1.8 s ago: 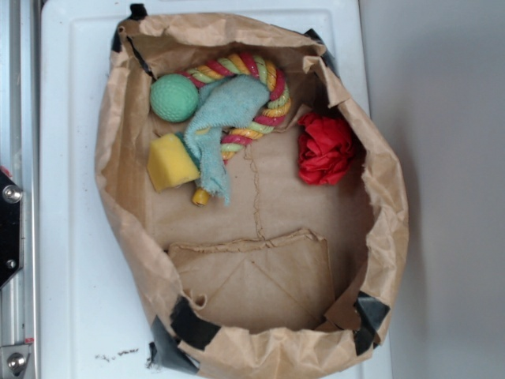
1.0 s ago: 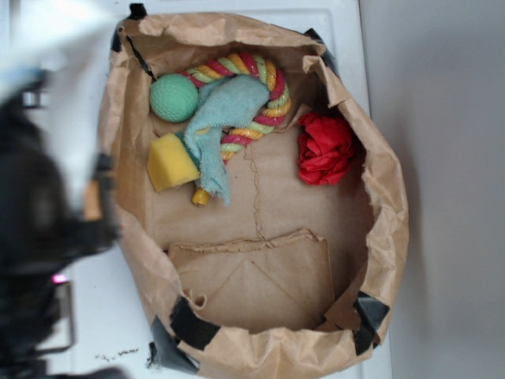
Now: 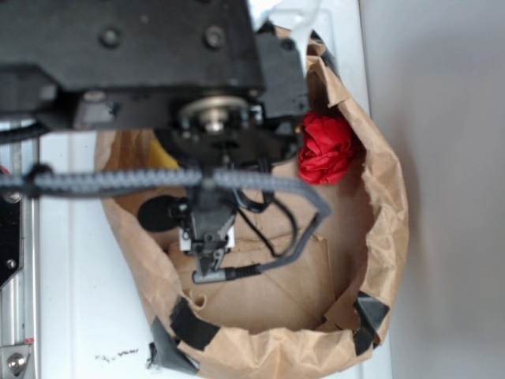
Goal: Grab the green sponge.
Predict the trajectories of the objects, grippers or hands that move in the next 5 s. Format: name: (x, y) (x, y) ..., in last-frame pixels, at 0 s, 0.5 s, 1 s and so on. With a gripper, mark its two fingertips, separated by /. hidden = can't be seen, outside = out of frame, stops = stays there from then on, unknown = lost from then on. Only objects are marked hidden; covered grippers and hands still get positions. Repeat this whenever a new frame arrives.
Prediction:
yellow and green sponge: (174, 161) (174, 161) (174, 161) (174, 161) (171, 159) (169, 156) (169, 158) (170, 160) (170, 162) (162, 170) (160, 174)
light blue cloth: hidden hidden hidden (221, 126) (220, 125) (219, 123) (219, 124) (219, 127) (219, 128) (215, 134) (215, 135)
robot's right gripper: (232, 113)/(244, 203) (231, 112)/(244, 203) (194, 109)/(232, 185) (220, 108)/(261, 172) (209, 90)/(245, 155) (187, 78)/(218, 146) (177, 76)/(209, 145) (171, 71)/(200, 142) (179, 83)/(210, 152) (169, 111)/(193, 179) (155, 123)/(175, 193)

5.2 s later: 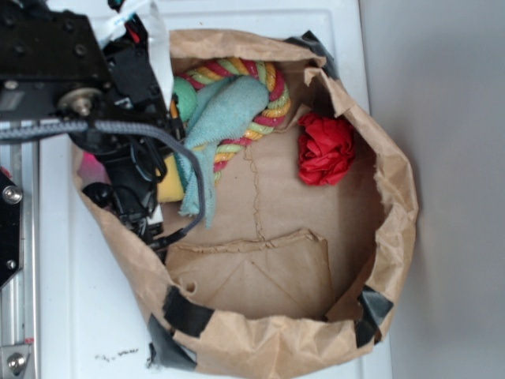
yellow and green sponge: (161, 174) (161, 174) (166, 177) (170, 178) (172, 179) (179, 182) (199, 187) (193, 187) (190, 184) (183, 185) (183, 185)
light blue cloth: (215, 134) (215, 134) (219, 134) (220, 134) (221, 134) (224, 135) (232, 136) (235, 136) (235, 136) (232, 138) (234, 151)
robot's right gripper: (154, 128)/(174, 197) (154, 143)/(172, 213) (172, 145)/(194, 214) (185, 142)/(207, 208) (183, 151)/(204, 218) (194, 158)/(213, 225) (209, 157)/(231, 224) (223, 151)/(247, 218) (228, 154)/(250, 212) (221, 157)/(236, 200) (220, 156)/(225, 199)

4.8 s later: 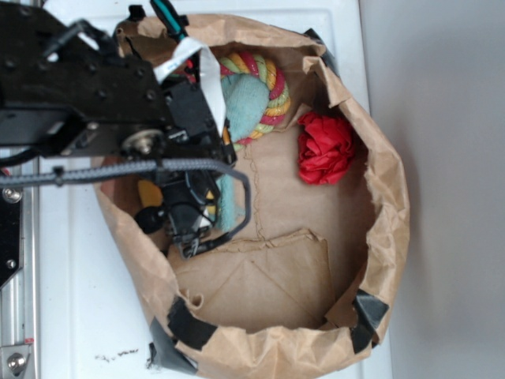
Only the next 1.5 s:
yellow and green sponge: (176, 187) (193, 173) (211, 120) (207, 122)
light blue cloth: (229, 141) (245, 156) (276, 126) (264, 138)
robot's right gripper: (217, 159)/(229, 200) (254, 127)/(253, 177) (277, 82)/(276, 140) (259, 94)/(260, 155)

